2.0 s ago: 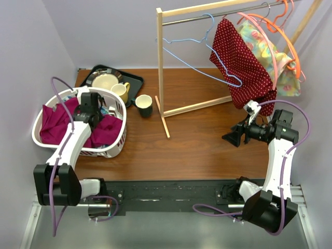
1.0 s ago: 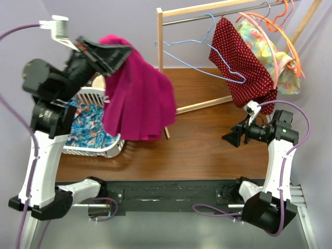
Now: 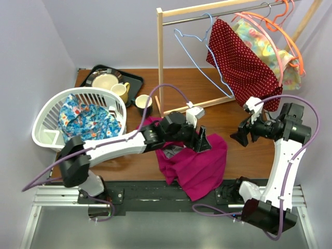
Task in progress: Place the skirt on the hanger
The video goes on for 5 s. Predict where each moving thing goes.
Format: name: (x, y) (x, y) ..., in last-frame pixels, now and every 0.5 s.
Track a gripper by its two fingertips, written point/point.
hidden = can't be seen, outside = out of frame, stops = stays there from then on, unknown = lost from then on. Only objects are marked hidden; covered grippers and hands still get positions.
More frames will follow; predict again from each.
magenta pleated skirt: (190, 157) (190, 157) (190, 157) (191, 158) (190, 158) (191, 152) (195, 128) (187, 155) stops
robot's left gripper: (201, 140)/(211, 147) (163, 140)/(175, 146) (160, 145)/(164, 147) (162, 145)/(162, 145) (161, 144)/(161, 144) (155, 139)/(155, 139) (141, 116)/(141, 116) (156, 153)/(156, 153) (161, 158)/(161, 158) (154, 150)/(164, 153) (143, 142)/(155, 146)
robot's right gripper: (231, 135)/(240, 123) (220, 139)/(229, 131) (218, 133)/(229, 129) (211, 136)/(218, 133) (211, 138)/(219, 136) (221, 122)/(221, 122) (234, 108)/(235, 107) (224, 136)/(224, 136) (222, 148)/(225, 141) (220, 119)/(230, 104) (204, 73)/(217, 64)

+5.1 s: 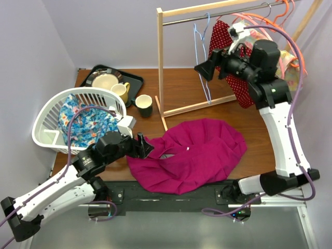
light blue wire hanger: (203, 59) (208, 57) (216, 52) (211, 93) (204, 140) (200, 145) (198, 147) (205, 139) (210, 134) (207, 139) (206, 144)
robot's left gripper: (141, 143)/(153, 147) (140, 143)/(152, 147) (140, 144)/(152, 148) (145, 132)/(156, 144) (166, 126)/(170, 147) (178, 145)/(178, 146) (176, 152)/(176, 153) (155, 138)/(166, 150) (160, 155)/(162, 157) (160, 155)/(160, 155) (158, 148)/(158, 148)
robot's right gripper: (196, 66)/(211, 60) (207, 60)/(208, 60) (215, 56)/(215, 55) (222, 103)/(222, 103) (214, 144)/(214, 144) (208, 146)/(208, 146) (206, 149)/(206, 148) (224, 133)/(224, 132) (223, 136)/(223, 136) (219, 140)/(219, 140) (218, 145)/(218, 145)

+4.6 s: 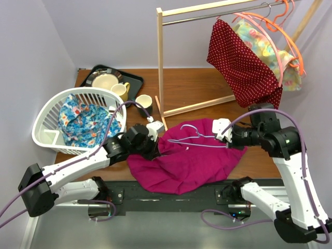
light blue wire hanger: (207, 140) (205, 145) (203, 144) (202, 145) (201, 146) (200, 144) (200, 143) (201, 145) (200, 145) (198, 146) (196, 147)
robot's left gripper: (159, 154)/(159, 154) (159, 147)/(159, 147) (157, 143)/(157, 143) (155, 145)/(155, 145) (157, 147)/(157, 147) (155, 151)/(155, 151) (154, 151)/(154, 151) (153, 151)/(153, 151) (154, 149)/(154, 149) (152, 147)/(152, 147) (159, 143)/(159, 143)
robot's right gripper: (219, 141)/(219, 140) (217, 146)/(217, 146) (214, 147)/(214, 147) (215, 146)/(215, 146) (214, 147)/(213, 146) (214, 144)/(213, 143) (212, 144)/(212, 144) (212, 144)/(212, 144) (210, 146)/(210, 146) (210, 147)/(210, 147) (208, 151)/(208, 151)

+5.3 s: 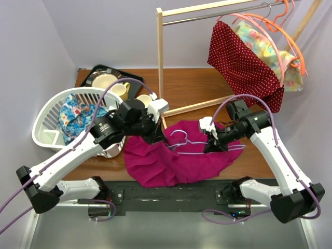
magenta pleated skirt: (180, 154) (179, 152) (178, 153) (178, 154) (178, 154) (177, 153) (176, 154) (167, 157) (163, 161) stops
light blue wire hanger: (193, 147) (187, 140) (184, 139) (185, 141) (187, 144) (182, 139) (176, 134) (185, 133) (181, 136) (185, 135) (184, 134)
robot's left gripper: (166, 138)/(166, 138) (174, 132)/(174, 132) (158, 129)/(168, 141) (158, 132)/(162, 150) (165, 149)/(165, 153) (157, 147)/(157, 148) (148, 147)/(148, 148) (155, 142)/(155, 143) (152, 144)/(152, 145) (156, 145)/(156, 146) (154, 142)/(154, 143)
robot's right gripper: (204, 152)/(204, 151) (193, 140)/(193, 140) (189, 143)/(189, 143) (194, 147)/(194, 147) (195, 146)/(195, 146) (208, 124)/(212, 107) (214, 121)/(224, 113) (193, 149)/(189, 131) (187, 155)/(178, 136) (182, 156)/(172, 139) (186, 148)/(186, 148)

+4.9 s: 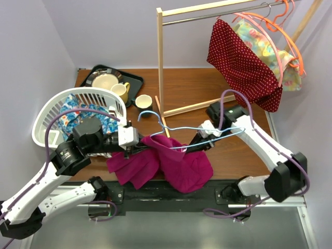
magenta pleated skirt: (162, 163) (163, 160) (163, 162) (162, 162) (160, 161) (164, 160) (166, 162) (168, 165) (173, 159) (184, 128) (176, 142)
light blue wire hanger: (185, 135) (180, 132) (178, 133) (169, 128) (159, 123) (172, 125) (178, 131) (184, 138) (194, 124) (197, 91) (183, 115)
robot's left gripper: (155, 143)/(155, 144) (150, 141)/(150, 142) (154, 143)/(155, 143) (145, 150)/(145, 151) (139, 150)/(139, 150) (150, 148)/(150, 149) (154, 152)/(154, 152) (156, 160)/(157, 160) (173, 140)/(173, 141) (169, 124)/(169, 125) (152, 177)/(152, 177)
robot's right gripper: (182, 153)/(182, 153) (197, 147)/(197, 146) (204, 150)/(204, 150) (193, 141)/(193, 141) (192, 141)/(192, 140) (207, 138)/(207, 138) (207, 148)/(207, 148) (208, 153)/(208, 153) (217, 128)/(217, 128) (225, 117)/(225, 117) (220, 166)/(217, 158)

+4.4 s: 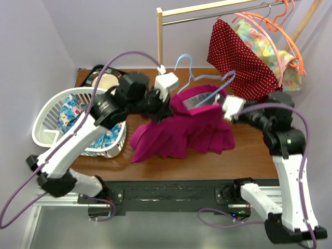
magenta pleated skirt: (185, 126) (177, 140) (168, 155) (164, 161) (163, 161) (162, 160) (160, 158) (162, 157) (168, 154) (171, 151) (175, 147)
light blue wire hanger: (198, 88) (185, 112) (171, 135) (163, 143) (161, 140) (157, 136) (155, 133) (156, 131) (161, 129) (168, 126) (176, 123)
robot's left gripper: (172, 114)/(173, 115) (152, 178)/(152, 178) (150, 171)/(150, 172) (147, 166)/(147, 166) (148, 165)/(148, 166) (146, 162)/(146, 162) (142, 161)/(142, 161) (143, 160)/(144, 160) (148, 157)/(148, 157) (153, 156)/(154, 156) (155, 150)/(156, 151)
robot's right gripper: (228, 104)/(228, 104) (220, 169)/(217, 162) (210, 150)/(212, 139) (201, 175)/(198, 161) (184, 179)/(181, 163) (185, 178)/(183, 159) (193, 154)/(196, 145) (201, 139)/(202, 138) (205, 126)/(205, 126) (208, 116)/(209, 115) (214, 109)/(215, 109)

